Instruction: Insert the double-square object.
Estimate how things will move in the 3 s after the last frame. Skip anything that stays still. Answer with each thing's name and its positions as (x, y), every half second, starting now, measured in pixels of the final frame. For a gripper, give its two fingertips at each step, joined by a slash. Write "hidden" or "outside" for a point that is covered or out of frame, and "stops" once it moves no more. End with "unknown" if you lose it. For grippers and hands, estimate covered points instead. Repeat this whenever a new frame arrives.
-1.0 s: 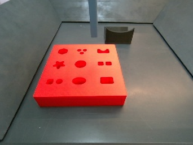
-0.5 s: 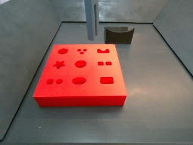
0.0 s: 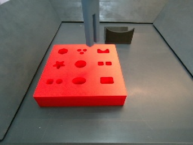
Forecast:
blue double-square peg: (91, 17) (97, 20) (102, 23) (104, 26) (108, 35) (107, 39) (104, 48)
robot gripper: outside (102, 7)/(97, 4) (105, 13)/(103, 8) (106, 19)/(105, 15) (110, 30)/(109, 25) (108, 34)/(108, 29) (105, 44)/(105, 39)

